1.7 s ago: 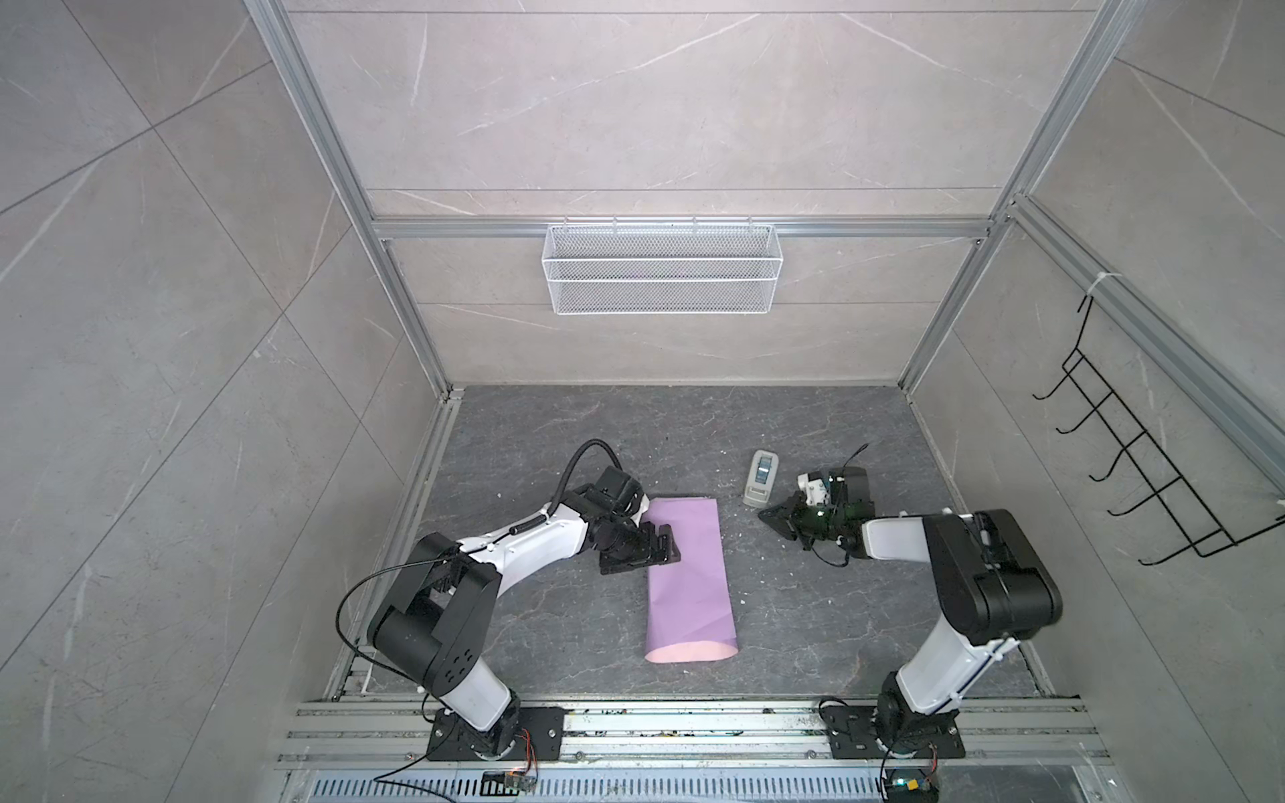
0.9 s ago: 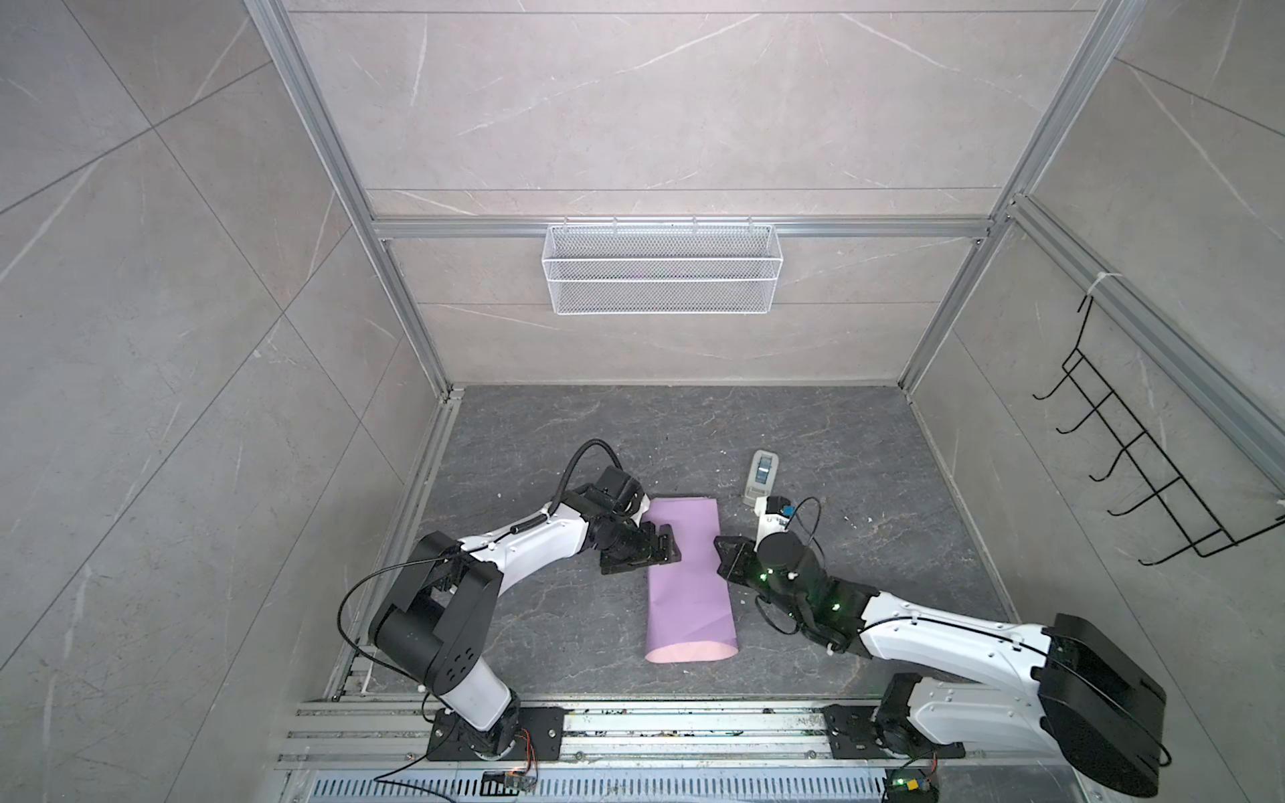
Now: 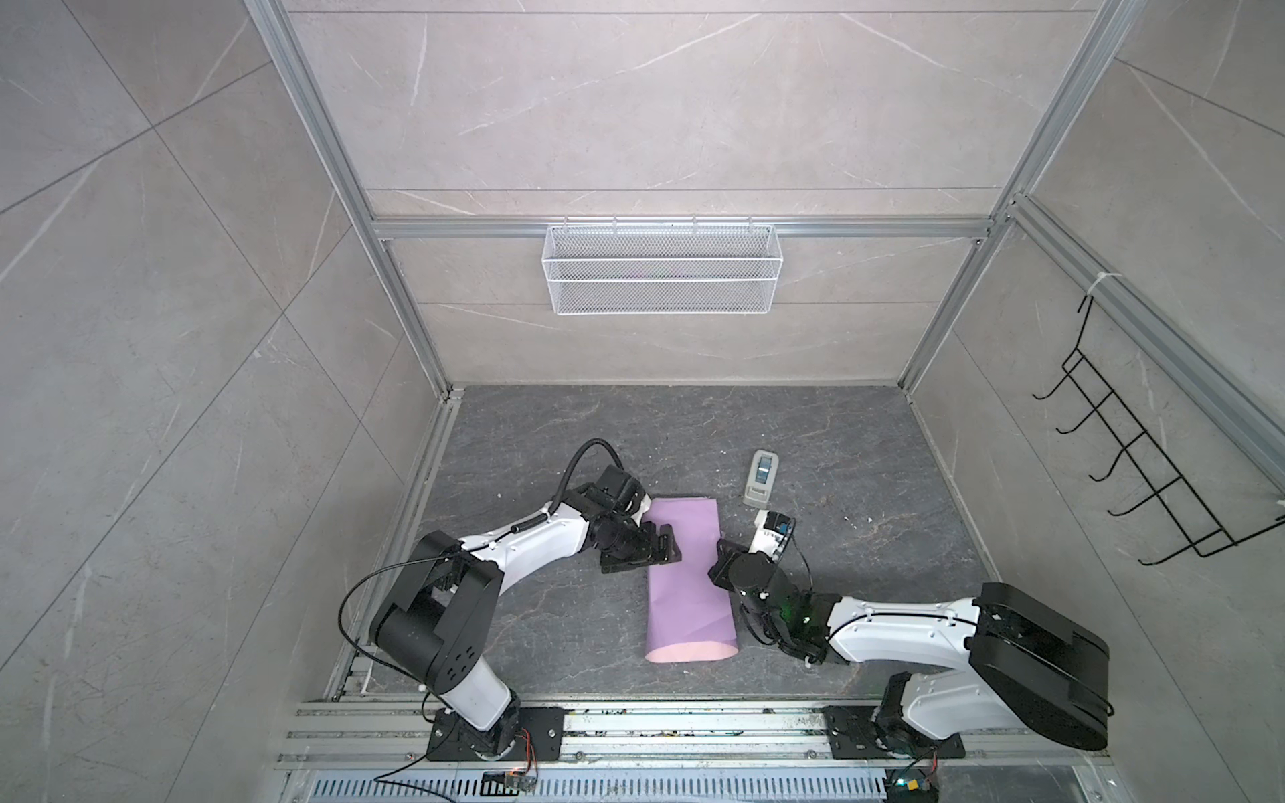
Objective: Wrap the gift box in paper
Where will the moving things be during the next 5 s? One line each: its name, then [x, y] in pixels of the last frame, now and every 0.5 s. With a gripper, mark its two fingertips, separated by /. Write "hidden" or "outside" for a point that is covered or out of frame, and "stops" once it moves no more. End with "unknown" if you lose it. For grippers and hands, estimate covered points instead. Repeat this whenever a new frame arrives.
right gripper: [709, 576]/[717, 546] [711, 577]/[718, 546] [713, 578]/[719, 546] [729, 567]/[732, 537] [749, 542]/[745, 522] [714, 562]/[708, 539] stops

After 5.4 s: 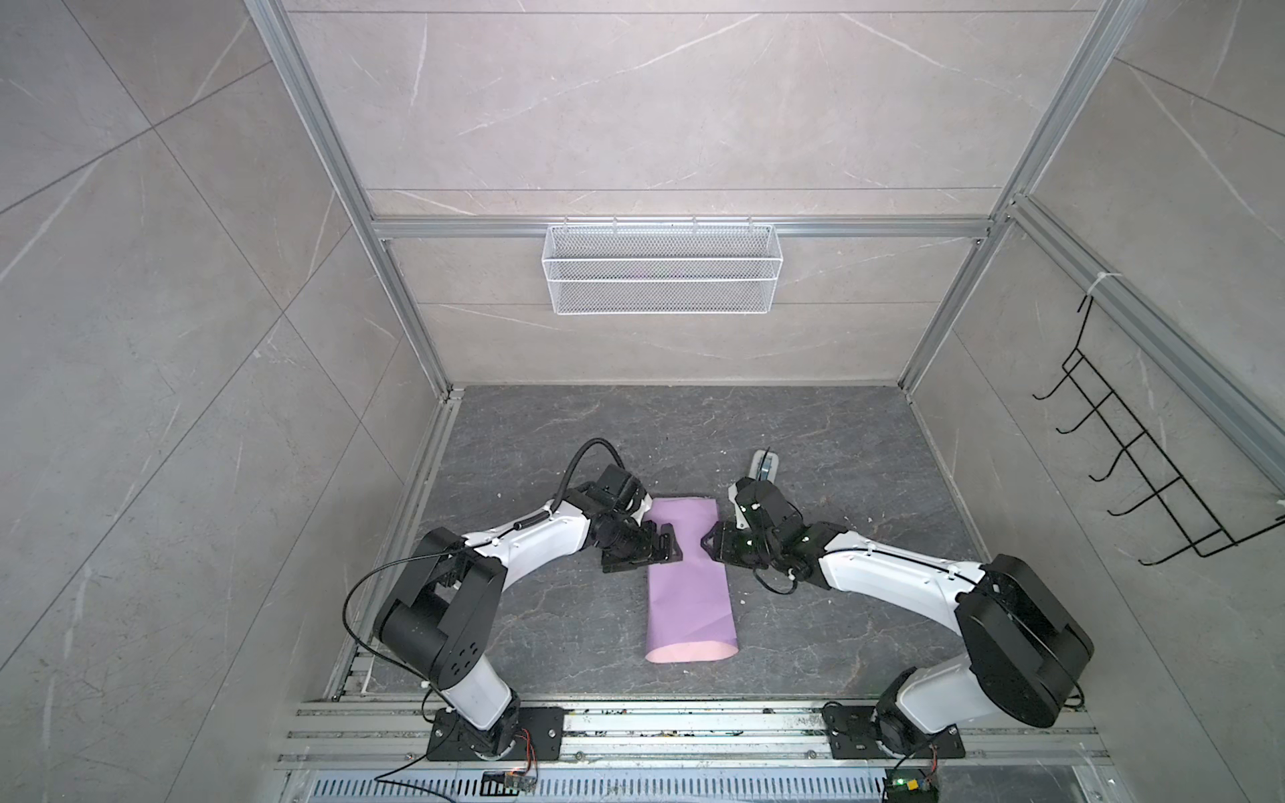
gift box in purple wrapping paper: [689, 578] [691, 578] [691, 578] [691, 578] [690, 573] [688, 551] stops
left gripper: [681, 558]/[671, 526] [681, 556]/[671, 524] [681, 556]/[673, 524] [680, 557]/[668, 525] [679, 551]/[666, 519] [679, 525]/[667, 497] [667, 549]/[658, 524] [674, 587]/[666, 564] [671, 587]/[664, 565] [667, 588]/[663, 566] [660, 590]/[658, 568]
right gripper: [705, 548]/[701, 538] [695, 538]/[693, 530] [693, 534]/[691, 526] [696, 550]/[695, 542] [698, 555]/[697, 548] [698, 529]/[696, 523] [707, 547]/[706, 539] [705, 588]/[703, 579] [713, 590]/[710, 579] stops

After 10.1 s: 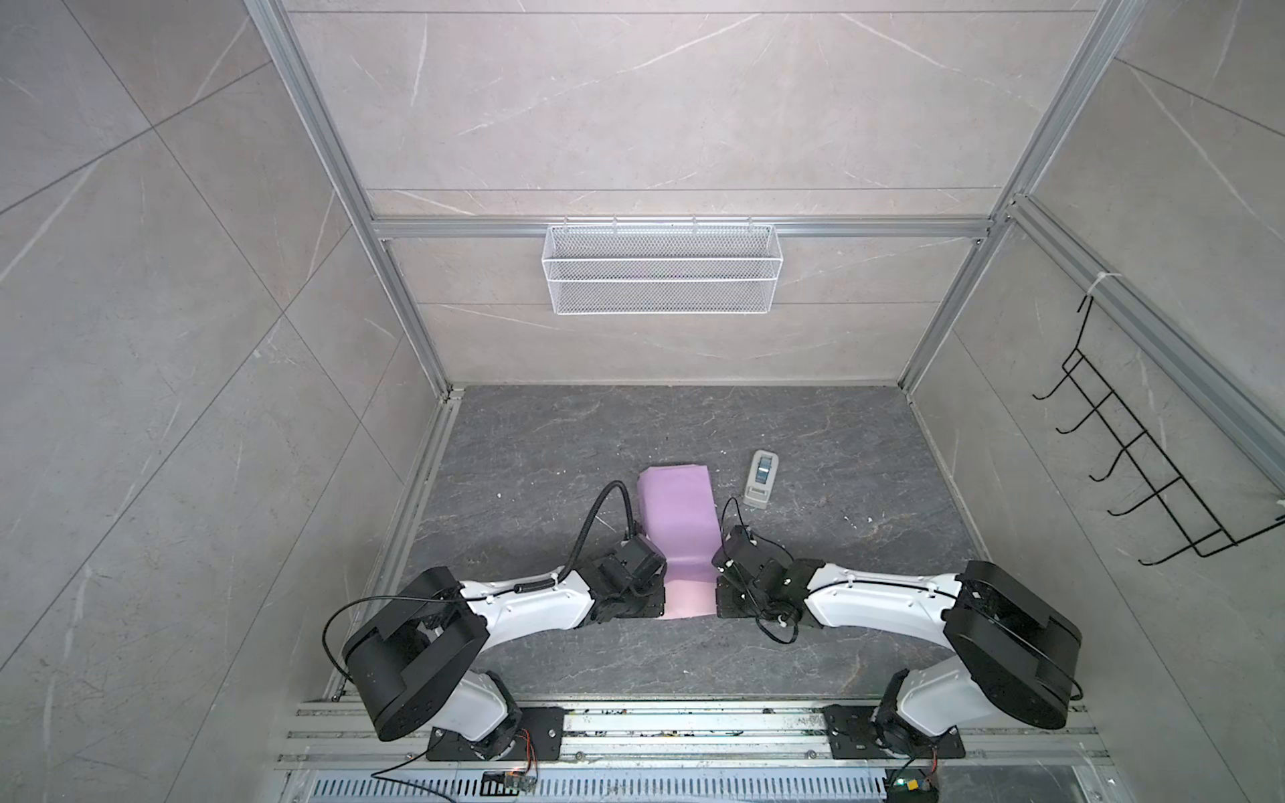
left gripper: [663, 608]/[663, 584] [667, 608]/[667, 584] [668, 611]/[668, 587] [667, 616]/[667, 592] [665, 615]/[667, 589] [665, 604]/[672, 576] [682, 589]/[692, 575] [690, 586]/[696, 575] stops
right gripper: [719, 612]/[717, 588] [719, 612]/[717, 588] [719, 612]/[717, 588] [719, 612]/[717, 588] [720, 612]/[717, 588] [730, 605]/[725, 581] [749, 586]/[745, 563] [751, 582]/[745, 562] [747, 581]/[741, 562] [742, 578]/[736, 563] [737, 577]/[731, 563]

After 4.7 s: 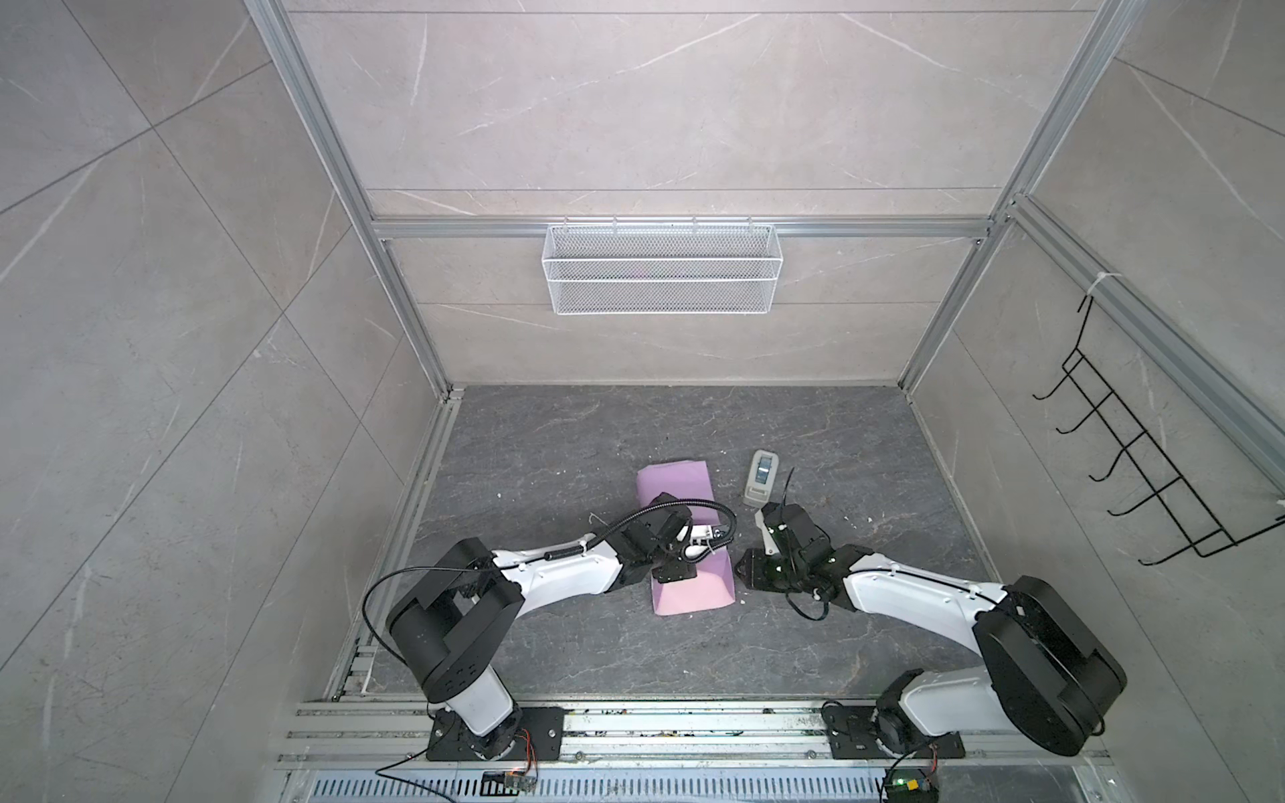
right gripper: [741, 578]/[735, 564] [735, 576]/[729, 562] [725, 576]/[720, 564] [716, 576]/[712, 564] stops

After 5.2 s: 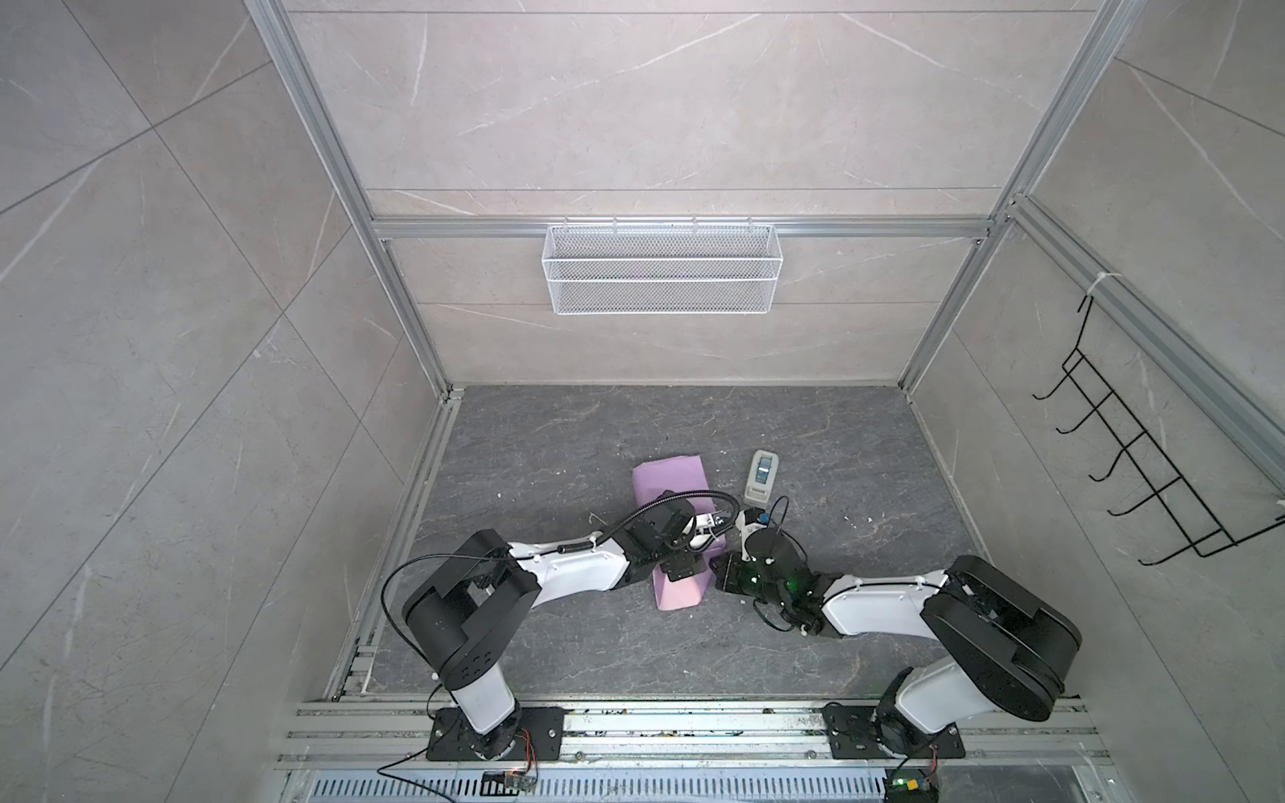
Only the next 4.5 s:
right gripper: [713, 576]/[711, 562] [709, 578]/[707, 564] [707, 579]/[705, 564] [706, 581]/[704, 567] [699, 588]/[695, 576] [701, 590]/[697, 578] [704, 585]/[700, 573] [694, 598]/[690, 587] [693, 600]/[689, 590] [699, 590]/[695, 578]

